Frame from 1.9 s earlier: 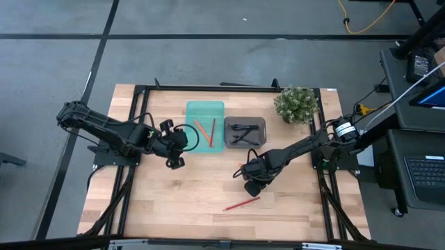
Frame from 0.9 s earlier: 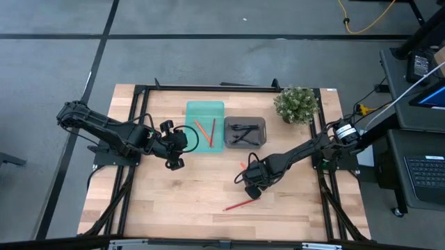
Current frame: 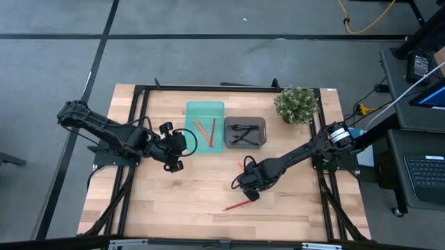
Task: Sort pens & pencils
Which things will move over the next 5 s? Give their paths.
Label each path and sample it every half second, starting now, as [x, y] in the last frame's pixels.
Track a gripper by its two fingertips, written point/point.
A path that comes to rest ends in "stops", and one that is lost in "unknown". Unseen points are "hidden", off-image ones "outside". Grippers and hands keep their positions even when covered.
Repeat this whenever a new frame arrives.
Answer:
orange pencil: [250, 176] [245, 175] [244, 175] [243, 176] [248, 169] [255, 158] stops
robot's left gripper: [186, 145]/[187, 148] [186, 145]/[187, 148] [186, 145]/[187, 148] [186, 145]/[187, 148] [186, 147]/[186, 150] [186, 147]/[186, 150] [185, 147]/[186, 150] [185, 147]/[186, 150] [185, 147]/[186, 150] [185, 147]/[186, 150] [185, 154]/[186, 158]
robot's right gripper: [260, 184]/[261, 183] [256, 182]/[256, 182] [255, 182]/[255, 182] [244, 183]/[247, 180] [245, 184]/[248, 180] [245, 181]/[248, 177] [251, 173]/[253, 168] [250, 166]/[251, 161] [249, 167]/[250, 163] [248, 167]/[249, 162] [232, 176]/[233, 171]

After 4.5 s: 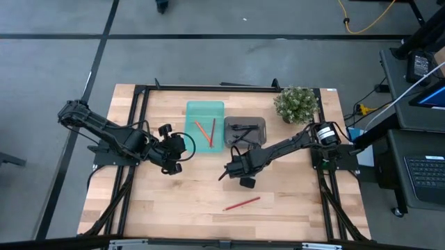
robot's left gripper: [185, 147]/[186, 150] [185, 154]/[186, 158] [213, 172]/[213, 175] [244, 162]/[244, 165] [245, 163]/[246, 166] [246, 159]/[247, 163] [247, 158]/[247, 162] [247, 158]/[248, 162] [246, 159]/[247, 163] [245, 162]/[245, 165] [244, 165]/[244, 166]
robot's right gripper: [248, 167]/[249, 162] [232, 176]/[233, 171] [226, 150]/[227, 145] [230, 130]/[232, 126] [237, 120]/[239, 116] [236, 122]/[238, 117] [235, 125]/[236, 120] [233, 129]/[234, 124] stops

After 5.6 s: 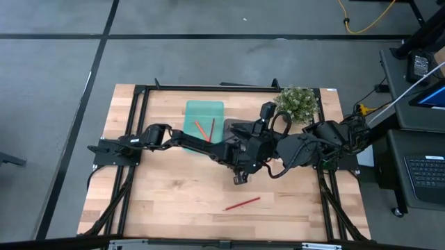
orange pencil: [256, 157] [254, 159] [251, 164] [245, 168] [240, 171] [238, 170] [238, 168] [237, 169] stops
robot's left gripper: [239, 169]/[239, 170] [238, 170]/[238, 170] [237, 172]/[237, 173] [231, 178]/[231, 178] [228, 179]/[228, 181] [232, 175]/[232, 178] [234, 176]/[234, 179] [233, 179]/[233, 180] [233, 180]/[233, 180] [231, 182]/[231, 185] [228, 182]/[228, 184]

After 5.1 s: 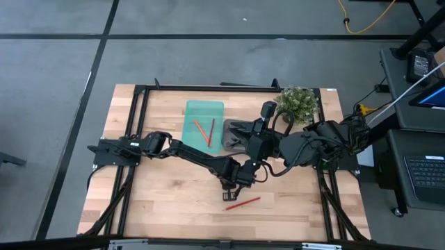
orange pencil: [234, 170] [233, 170] [231, 171] [230, 173] [230, 172] [234, 157] stops
robot's left gripper: [227, 182]/[228, 184] [225, 183]/[225, 185] [222, 183]/[222, 184] [221, 180]/[221, 181] [222, 181]/[222, 181] [224, 182]/[224, 183] [233, 172]/[233, 175] [236, 164]/[235, 168] [235, 171]/[235, 175] [240, 166]/[240, 169] [241, 164]/[240, 167]

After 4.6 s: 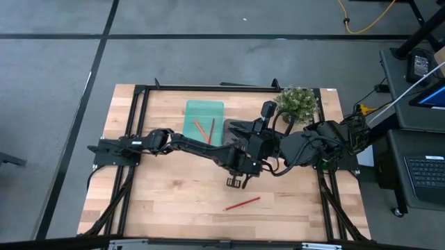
orange pencil: [235, 156] [235, 154] [235, 153] [234, 153] [234, 153] [234, 158] [233, 163] [232, 168] [231, 171] [229, 173] [226, 174]
robot's left gripper: [240, 164]/[240, 168] [241, 163]/[240, 167] [239, 161]/[238, 164] [239, 157]/[238, 161] [239, 158]/[239, 162] [238, 163]/[238, 167] [236, 172]/[236, 175] [234, 177]/[234, 180] [233, 179]/[233, 180] [233, 179]/[233, 179] [230, 177]/[230, 177]

